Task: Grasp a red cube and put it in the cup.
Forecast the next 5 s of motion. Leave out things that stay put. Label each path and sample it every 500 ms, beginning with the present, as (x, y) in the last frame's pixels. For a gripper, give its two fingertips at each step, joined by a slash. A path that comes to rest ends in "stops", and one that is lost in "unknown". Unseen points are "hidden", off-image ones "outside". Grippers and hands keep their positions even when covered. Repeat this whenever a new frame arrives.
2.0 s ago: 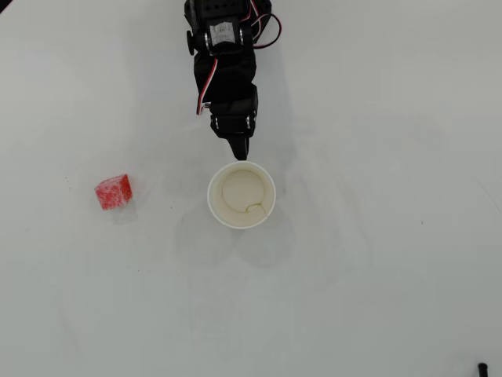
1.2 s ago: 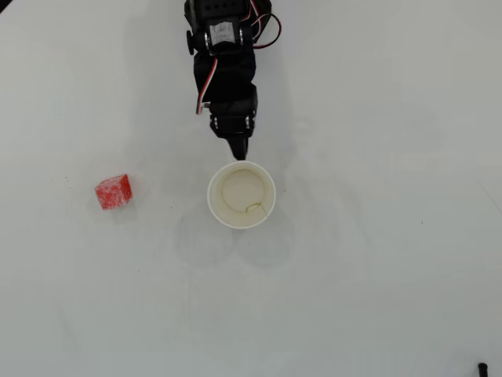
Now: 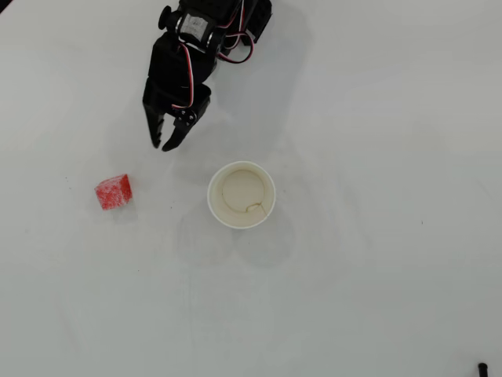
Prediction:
red cube: (114, 192) (114, 192) (114, 192) (114, 192) (114, 192) (114, 192) (114, 192) (113, 191) (102, 180) (116, 182) (147, 185)
black robot gripper: (156, 147)/(165, 150) (157, 148)/(189, 161) (143, 152)/(188, 170) (119, 167)/(165, 189) (101, 175)/(148, 201) (93, 179)/(141, 207) (89, 182)/(135, 211) (86, 181)/(133, 208) (87, 177)/(116, 196) (102, 179)/(129, 201) (133, 190)/(161, 207)

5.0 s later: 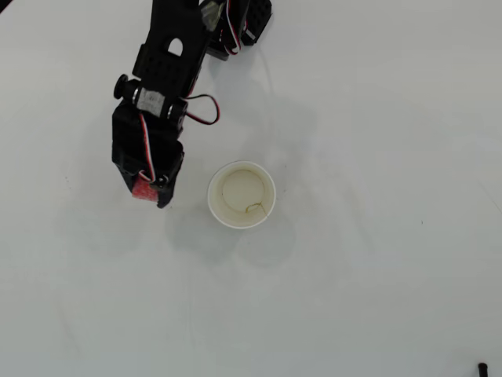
red cube: (147, 185) (149, 199) (178, 199) (214, 196) (231, 194) (241, 195) (245, 192) stops
black robot gripper: (133, 190)/(161, 207) (135, 206)/(162, 222) (164, 209)/(193, 221) (201, 208)/(231, 216) (220, 208)/(249, 214) (213, 207)/(255, 215) (165, 194)/(192, 210) (185, 169)/(202, 180) (205, 144)/(212, 150) (218, 132)/(219, 134) (220, 138)/(222, 141)

